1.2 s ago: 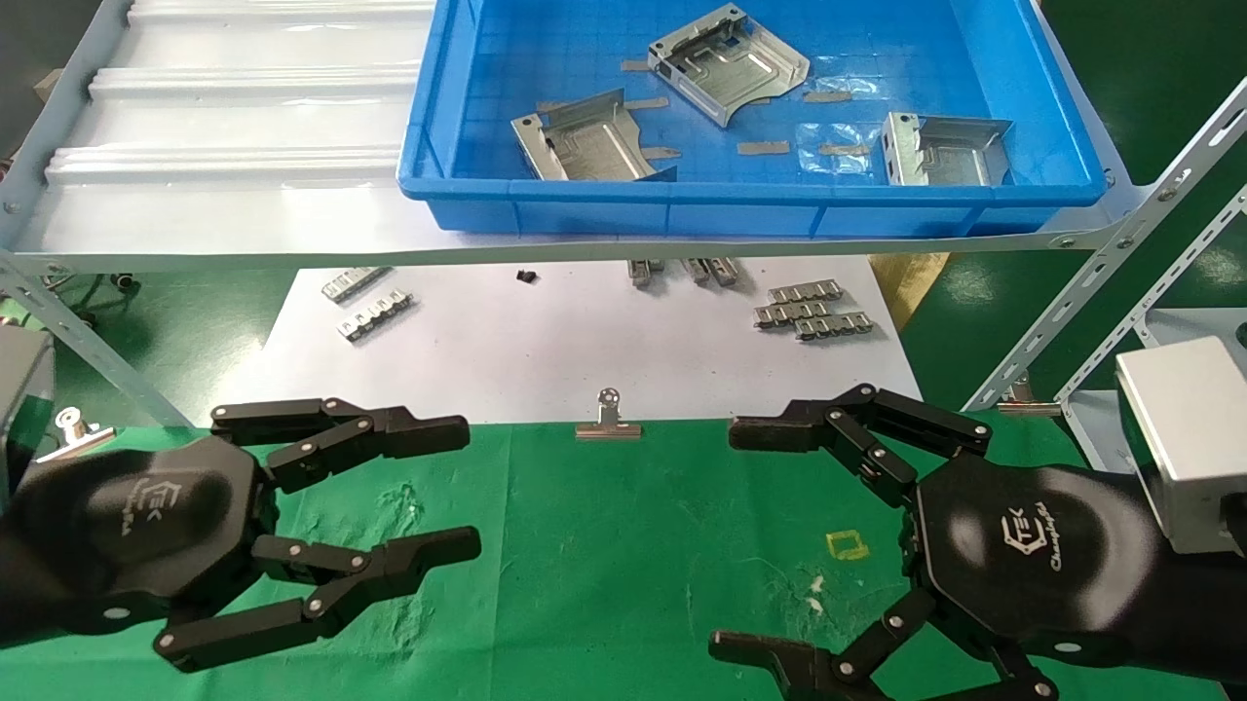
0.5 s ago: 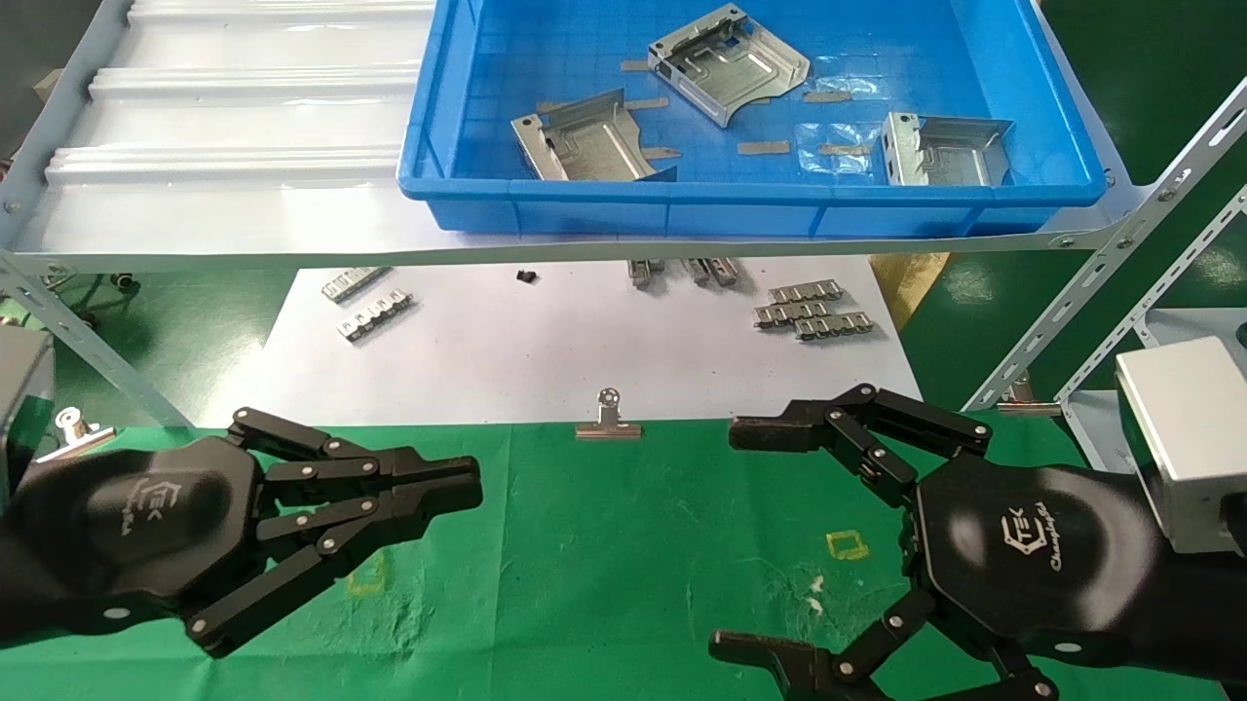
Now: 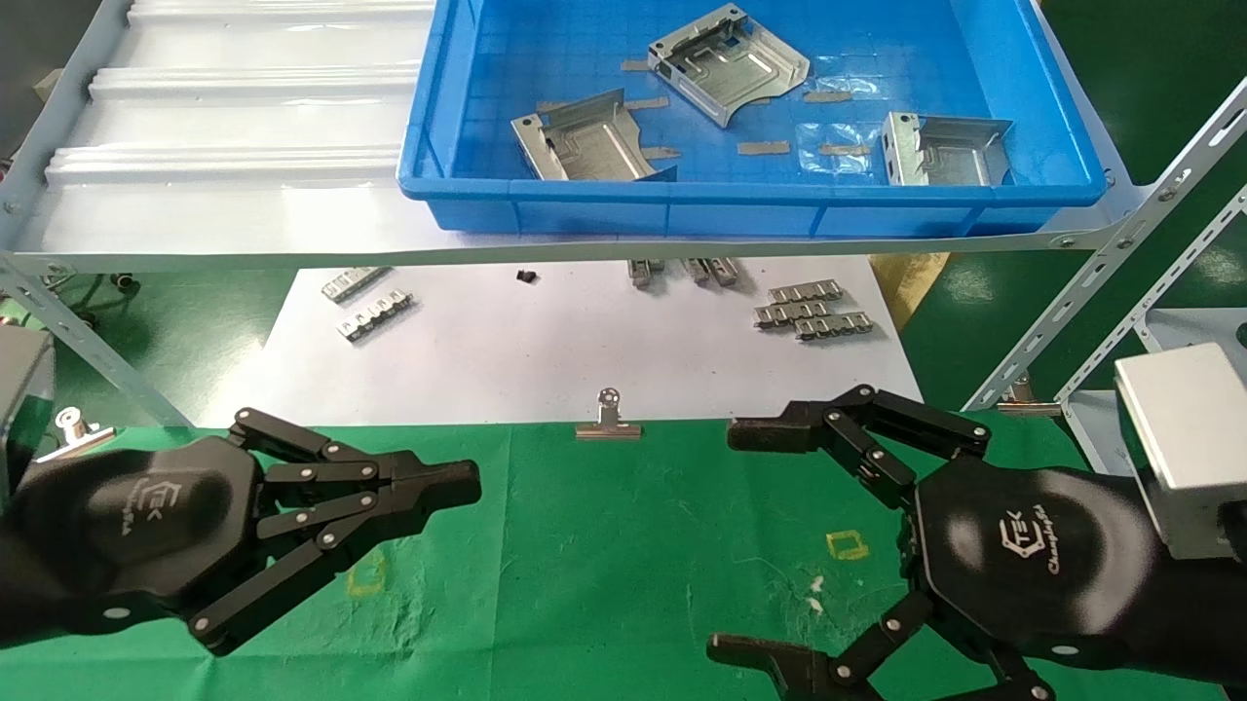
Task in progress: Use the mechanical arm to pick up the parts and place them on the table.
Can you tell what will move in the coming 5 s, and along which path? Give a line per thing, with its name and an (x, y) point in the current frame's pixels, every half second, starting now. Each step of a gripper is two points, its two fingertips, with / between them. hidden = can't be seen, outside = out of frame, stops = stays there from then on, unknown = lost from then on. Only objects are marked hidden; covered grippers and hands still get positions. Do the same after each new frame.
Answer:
silver sheet-metal bracket: (729, 64) (729, 64) (729, 64) (729, 64) (727, 64) (725, 64) hidden hidden (817, 312) (851, 489) (848, 536)
robot's left gripper: (472, 469)/(472, 461) (472, 469)/(472, 461) (472, 469)/(472, 461) (472, 479)/(470, 452) (465, 511)/(461, 425) (447, 547)/(443, 401) (439, 559)/(436, 395) stops
robot's right gripper: (708, 515)/(729, 371) (641, 87)/(701, 8) (649, 123)/(705, 66) (656, 127)/(705, 87) (663, 116)/(691, 95) (675, 61)/(683, 56) outside (742, 109)/(744, 104) (811, 392)/(811, 387) (860, 583)/(858, 578) (864, 623)/(862, 618)

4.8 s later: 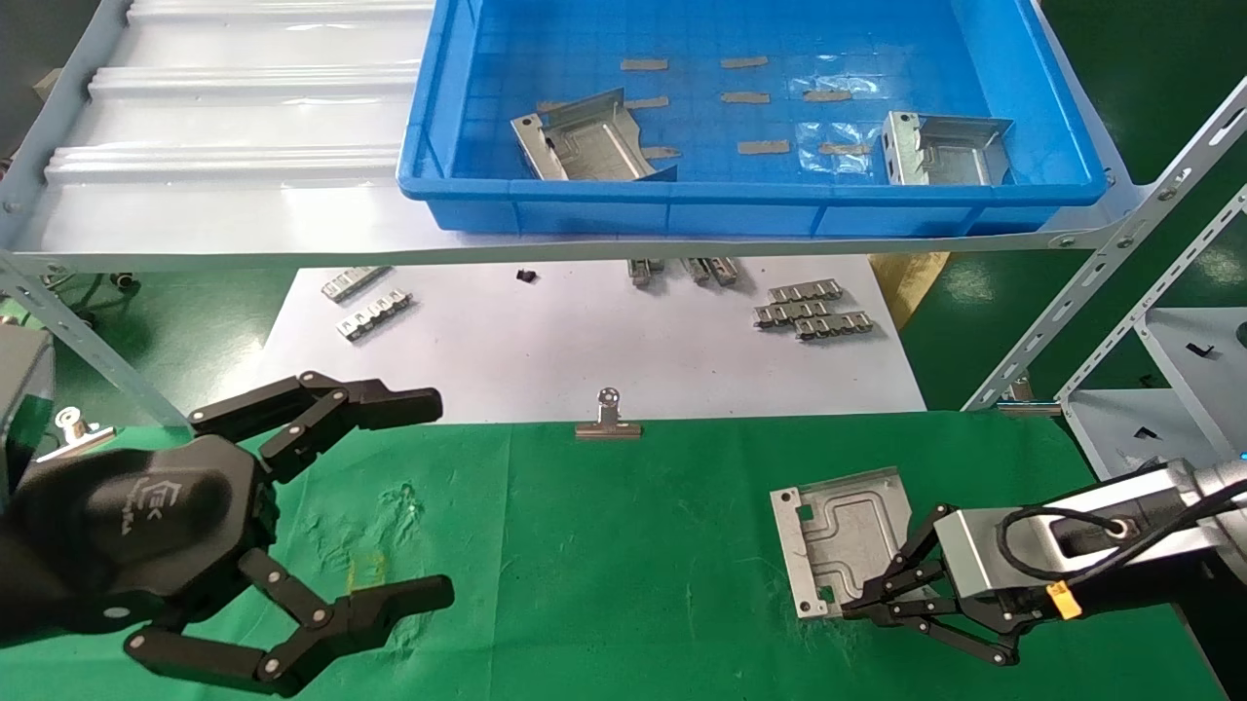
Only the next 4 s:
silver sheet-metal bracket: (844, 543) (855, 526) stops
robot's right gripper: (864, 624)/(862, 619) (868, 614)/(866, 609) (869, 588)/(867, 581) (847, 542)/(842, 511) (837, 554)/(829, 483) (777, 573)/(776, 475) (735, 578)/(741, 466) (724, 597)/(732, 463) (734, 663)/(737, 488)

